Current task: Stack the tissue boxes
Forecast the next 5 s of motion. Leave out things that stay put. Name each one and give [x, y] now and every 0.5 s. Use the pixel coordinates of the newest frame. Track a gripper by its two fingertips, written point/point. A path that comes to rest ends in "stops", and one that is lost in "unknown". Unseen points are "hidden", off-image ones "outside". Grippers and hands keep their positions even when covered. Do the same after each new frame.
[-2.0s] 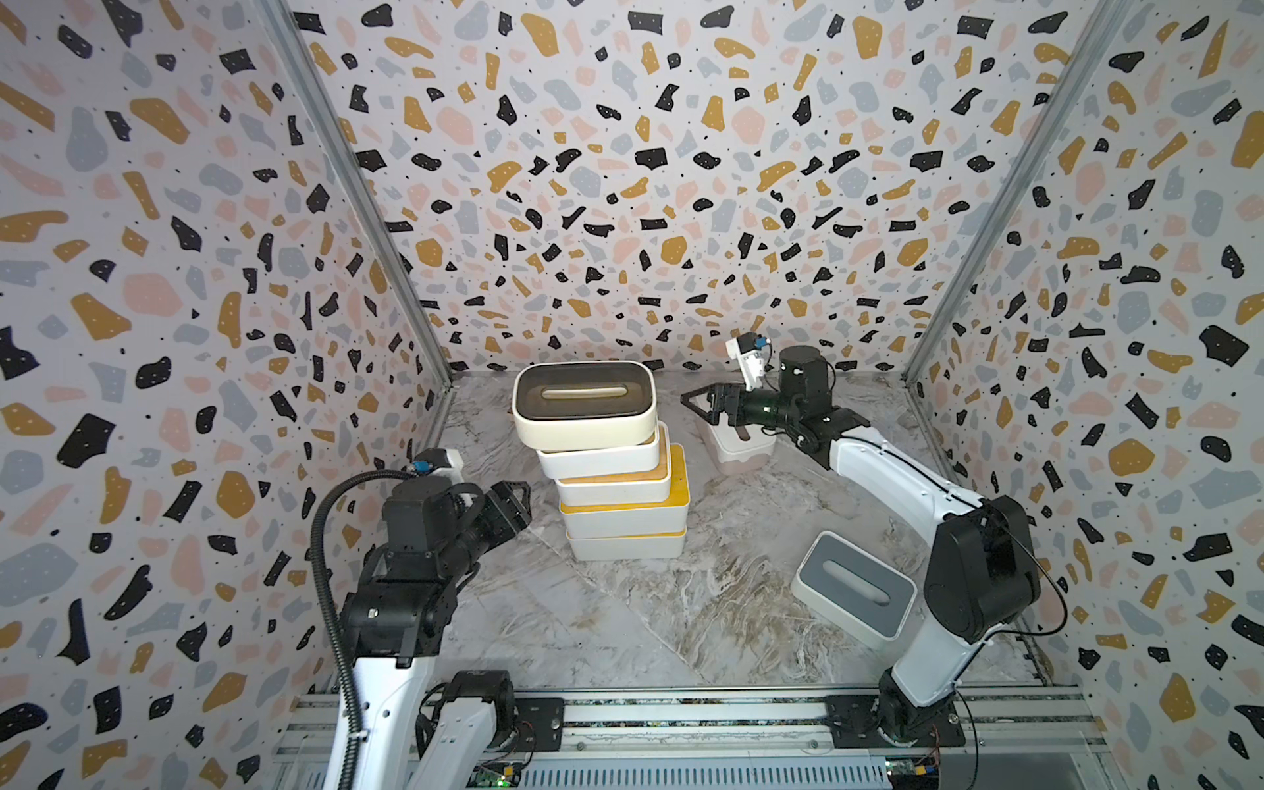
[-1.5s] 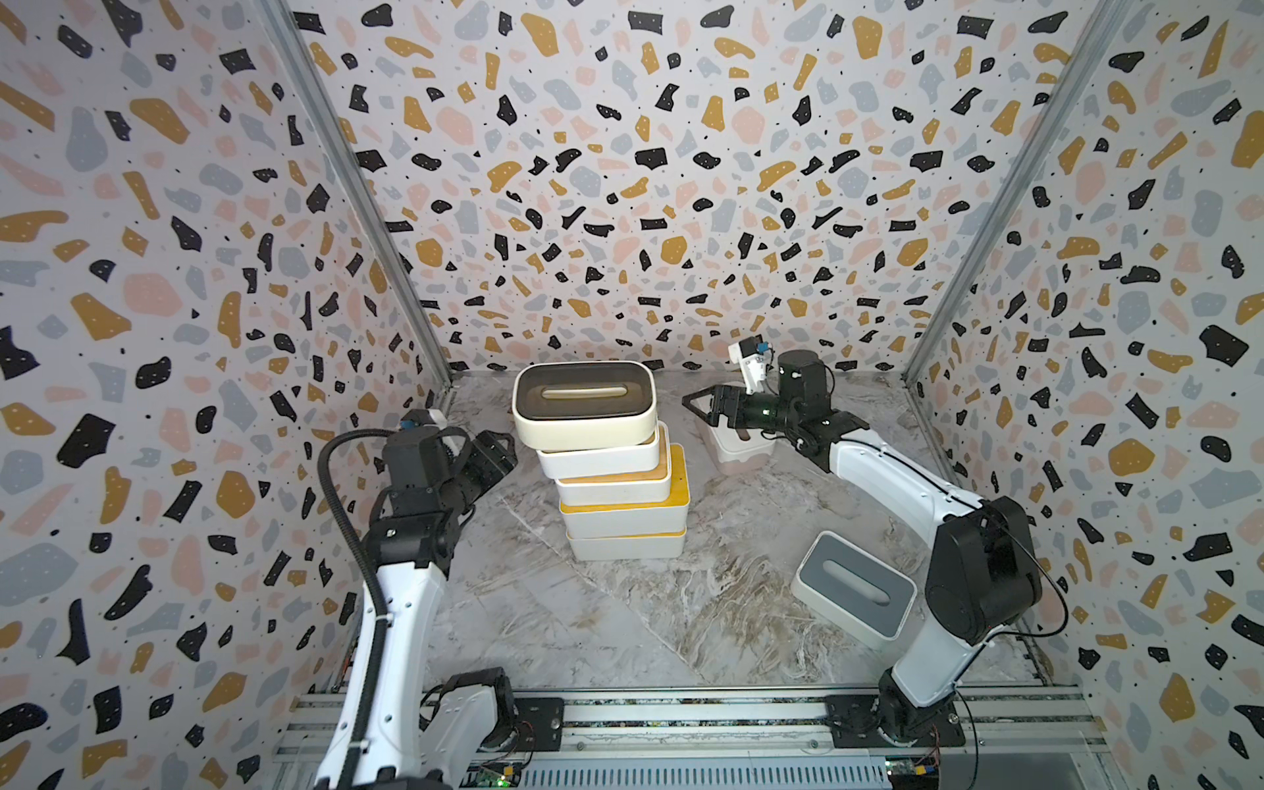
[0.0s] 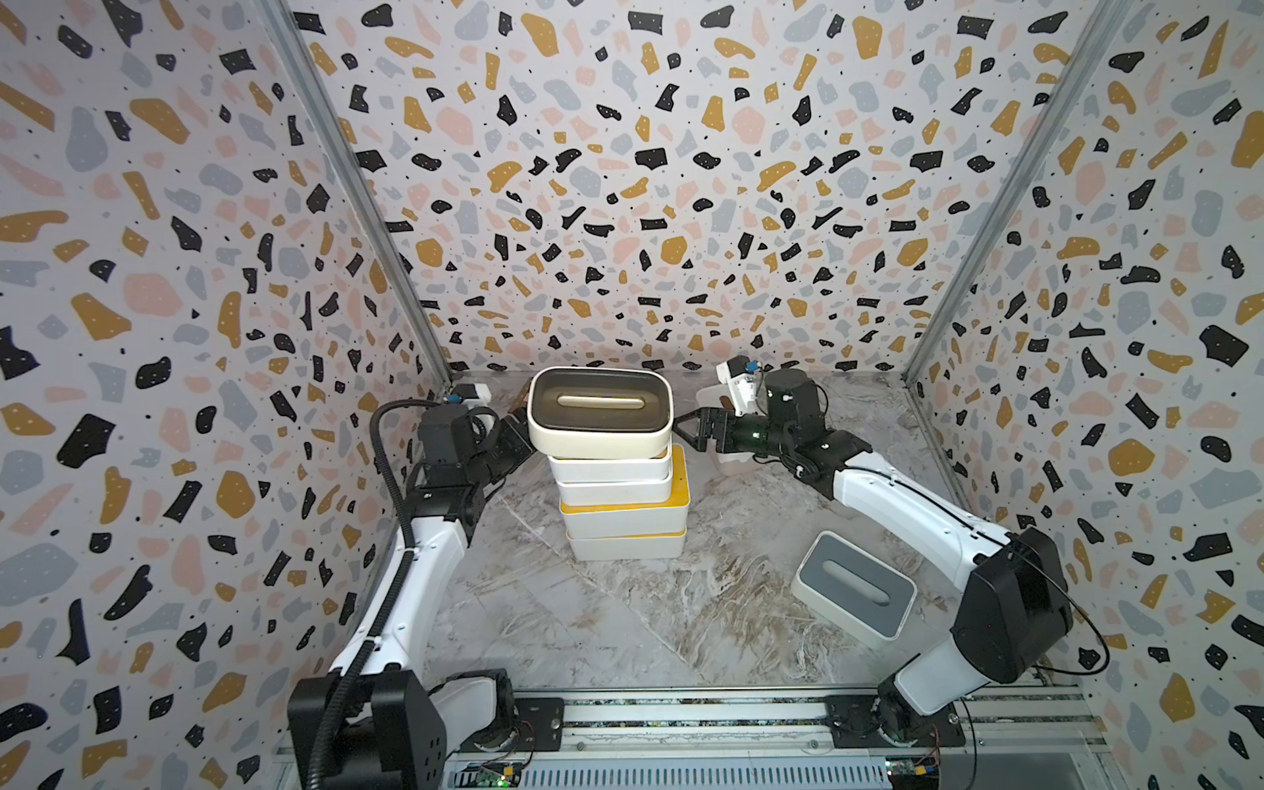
pink and white tissue box: [735, 425] [735, 425] [735, 425] [735, 425] [736, 426] [741, 425] [751, 390] [762, 320] [711, 316] [684, 324] [657, 332]
robot's left gripper: [533, 434]/[555, 413] [522, 451]/[552, 428] [488, 477]/[526, 452] [485, 482]/[524, 456] [484, 482]/[523, 456] [483, 483]/[522, 457] [469, 484]/[511, 456] [435, 459]/[487, 433] [456, 445]/[508, 424] [469, 448]/[518, 426] [477, 449]/[524, 426]
robot's right gripper: [669, 424]/[700, 425] [693, 419]/[727, 424] [742, 411]/[782, 409] [742, 426]/[779, 416] [735, 432]/[762, 422] [739, 434]/[758, 427] [754, 398]/[776, 393] [764, 323]/[787, 315] [716, 318]/[736, 303] [666, 342]/[685, 327] [648, 338]/[667, 322]

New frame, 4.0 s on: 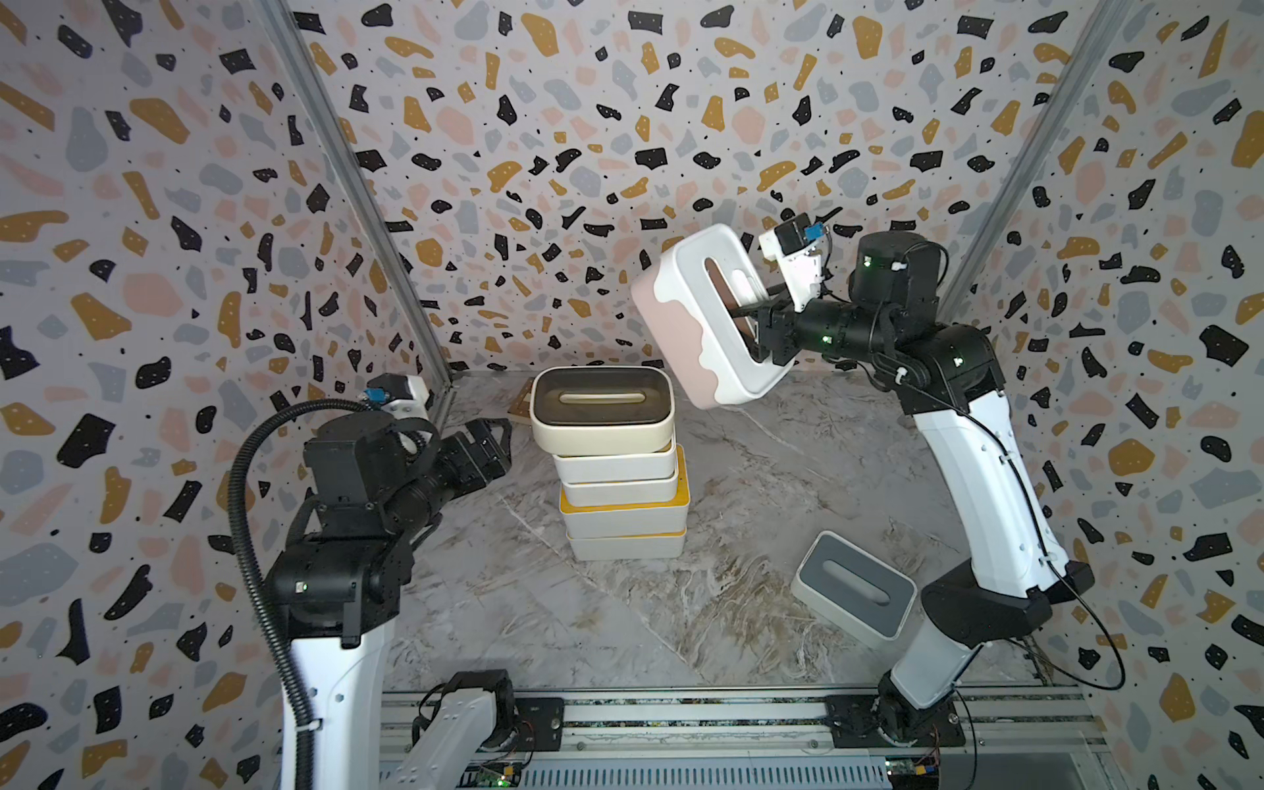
pink and white tissue box: [711, 316] [684, 324] [657, 332] [636, 338] [636, 350] [636, 363] [636, 373] [636, 373] [634, 369] [628, 361] [616, 365]
robot's left gripper: [456, 445]/[508, 424] [469, 448]/[518, 426] [477, 449]/[524, 426] [478, 448]/[525, 425] [482, 444]/[527, 421] [483, 442]/[528, 418] [469, 422]/[516, 394] [497, 387]/[533, 357] [539, 359]/[569, 336] [557, 354]/[585, 334] [540, 365]/[573, 350]
robot's right gripper: [716, 318]/[736, 303] [666, 342]/[685, 327] [648, 338]/[667, 322] [639, 339]/[658, 324] [633, 340]/[658, 316] [635, 324]/[666, 300] [724, 293]/[762, 285] [723, 375]/[756, 367] [705, 389]/[736, 380] [696, 375]/[728, 369] [687, 369]/[719, 362]

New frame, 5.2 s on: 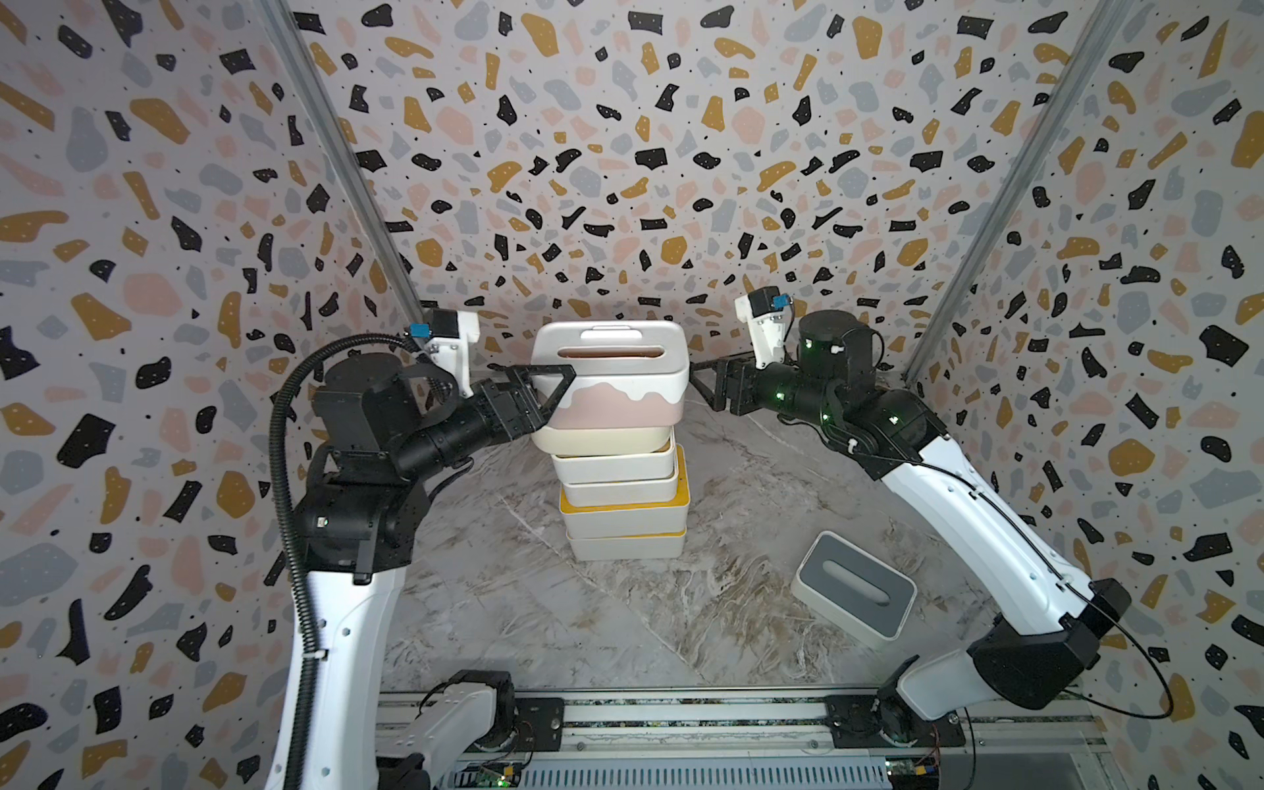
robot's left gripper: [538, 386]/[573, 371] [531, 392]/[571, 375] [528, 392]/[569, 374] [518, 394]/[562, 375] [531, 383]/[569, 364] [532, 383]/[570, 365] [520, 385]/[562, 366] [488, 430]/[536, 412] [507, 485]/[553, 471] [521, 504]/[564, 490] [525, 507]/[568, 492]
robot's right gripper: [683, 371]/[716, 364] [675, 381]/[707, 371] [675, 380]/[709, 370] [678, 383]/[714, 372] [672, 367]/[710, 358] [672, 372]/[710, 364] [681, 372]/[721, 362] [744, 413]/[792, 412] [783, 527]/[836, 536] [788, 560]/[839, 573] [763, 557]/[812, 566]

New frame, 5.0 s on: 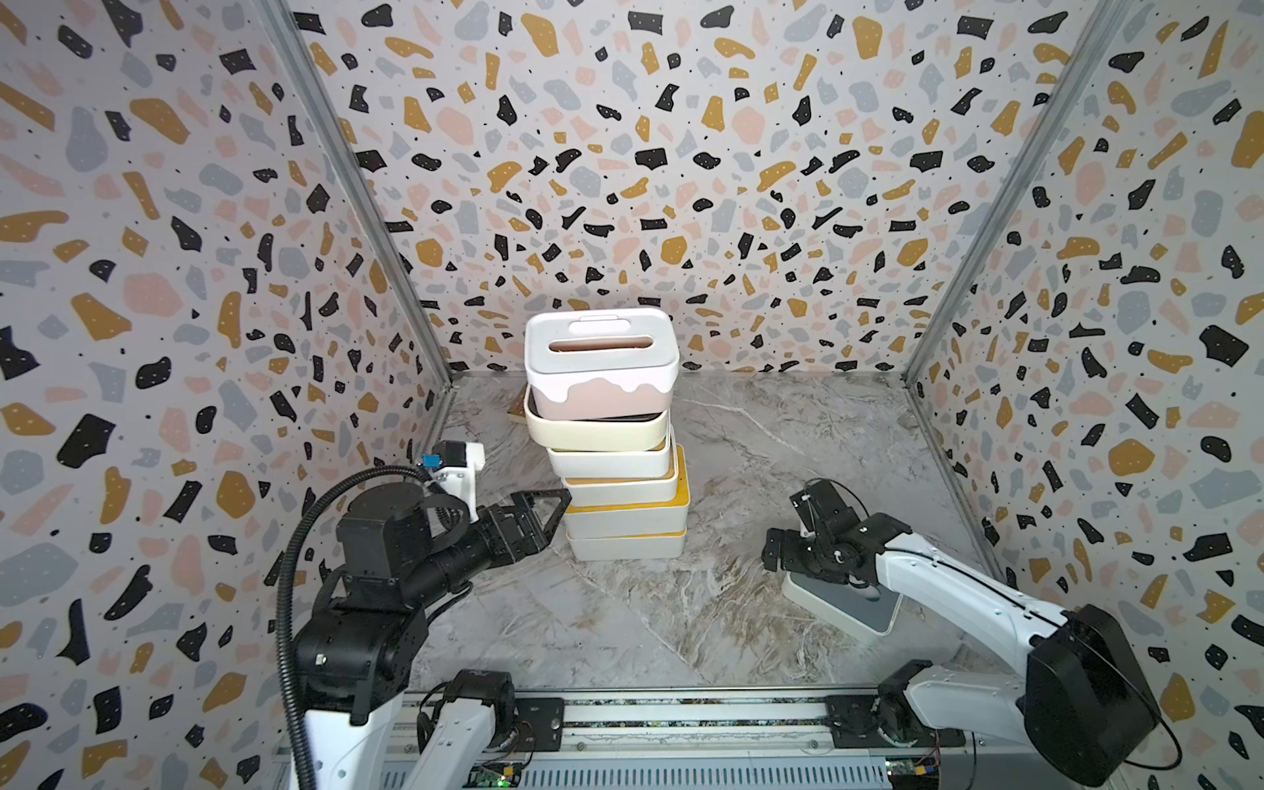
white tissue box with grey lid: [843, 587] [824, 581] [804, 576] [789, 571] [780, 566] [772, 562] stops
robot's right gripper: [763, 557]/[812, 566] [734, 553]/[780, 555] [812, 544]/[866, 563] [805, 568]/[853, 581] [792, 568]/[831, 576] [792, 562]/[819, 568] [781, 548]/[827, 552] [753, 541]/[793, 514] [763, 555]/[794, 516] [756, 562]/[783, 527] [757, 560]/[775, 543]

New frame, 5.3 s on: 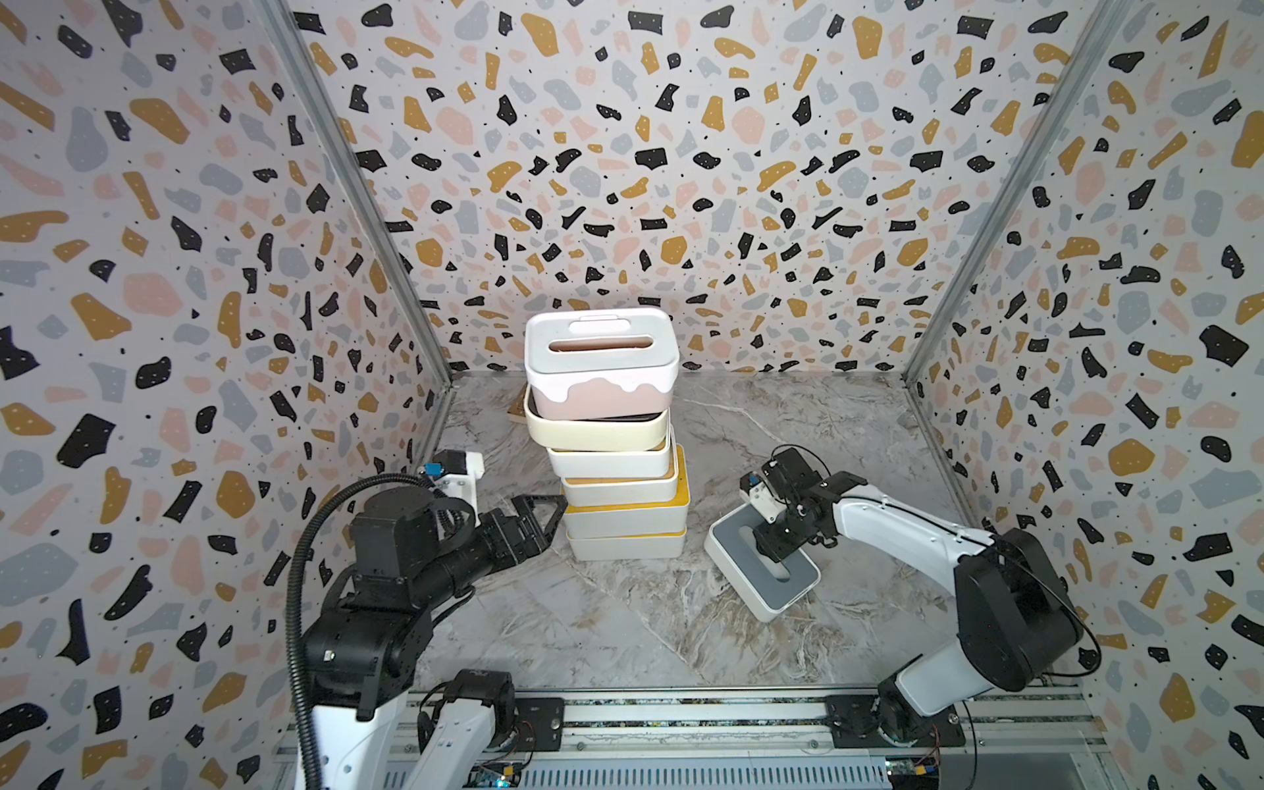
white tissue box with grey lid: [762, 561] [764, 480] [763, 372] [737, 314] [697, 284] [688, 275] [686, 271] [684, 267] [684, 278] [685, 292] [685, 306]
robot's left gripper: [520, 518]/[563, 499] [489, 495]/[541, 481] [474, 424]/[531, 413] [494, 358]/[543, 343] [548, 315]/[594, 304] [618, 307]/[680, 331] [649, 307]/[696, 330] [649, 315]/[689, 335] [614, 316]/[655, 339] [608, 342]/[638, 364] [642, 369]/[662, 391]
robot's right gripper: [759, 551]/[776, 538] [757, 479]/[777, 467] [778, 339]/[803, 324] [733, 296]/[755, 282] [696, 258]/[715, 246] [683, 238]/[703, 231] [678, 239]/[698, 233] [676, 245]/[702, 237] [762, 265]/[769, 239] [828, 291]/[800, 249] [792, 298]/[750, 249]

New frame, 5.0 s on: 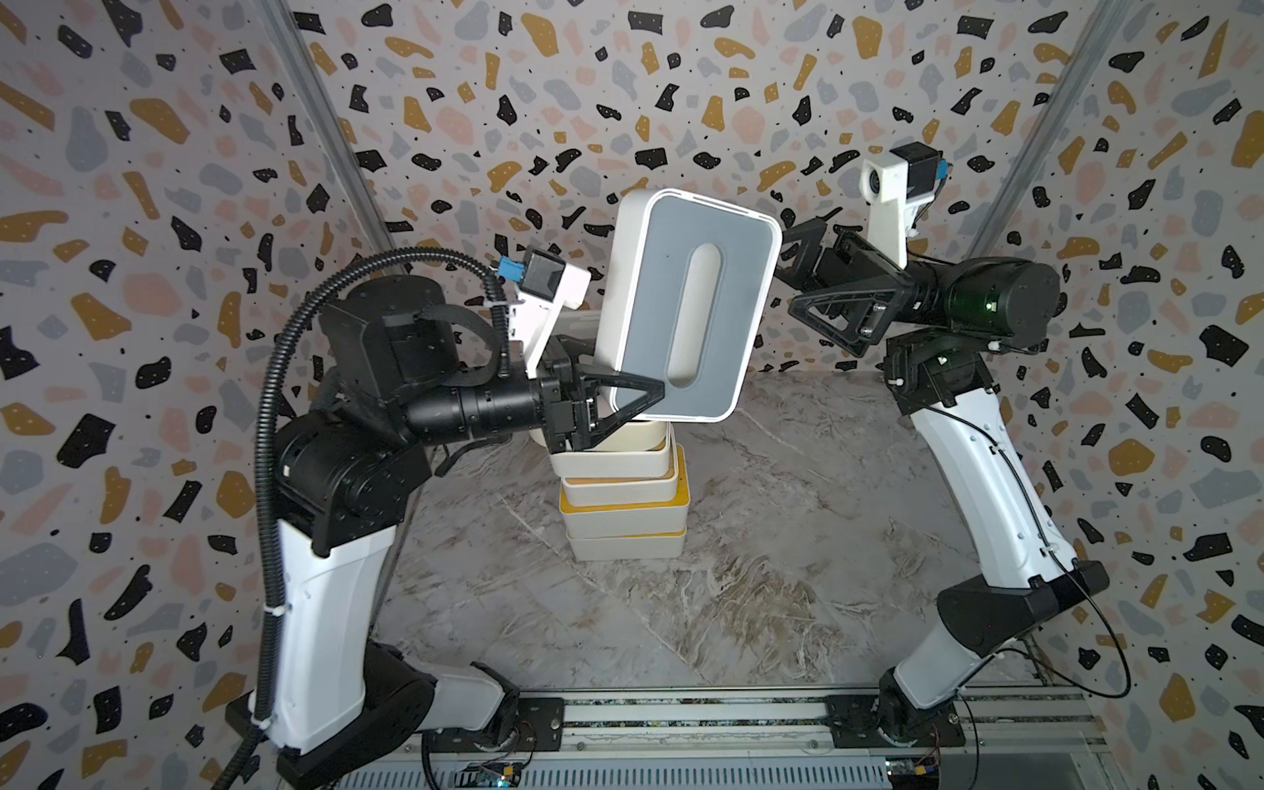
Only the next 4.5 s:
white tissue box with grey lid: [685, 306] [694, 306] [696, 305] [695, 307] [705, 311] [715, 314] [712, 317] [704, 291] [664, 282] [636, 274]
robot's left gripper: [642, 369]/[662, 391] [649, 371]/[666, 391] [653, 368]/[670, 389] [654, 370]/[672, 388] [662, 374]/[677, 391] [672, 374]/[686, 389] [669, 372]/[684, 390] [609, 343]/[651, 382] [498, 313]/[572, 326] [499, 301]/[570, 296]
robot's right gripper: [792, 298]/[750, 249] [775, 270]/[741, 244] [787, 269]/[744, 245] [814, 275]/[766, 244] [782, 263]/[746, 242] [782, 259]/[744, 239] [768, 254]/[742, 247] [774, 239]/[755, 234] [720, 241]/[717, 264] [706, 253]/[705, 286]

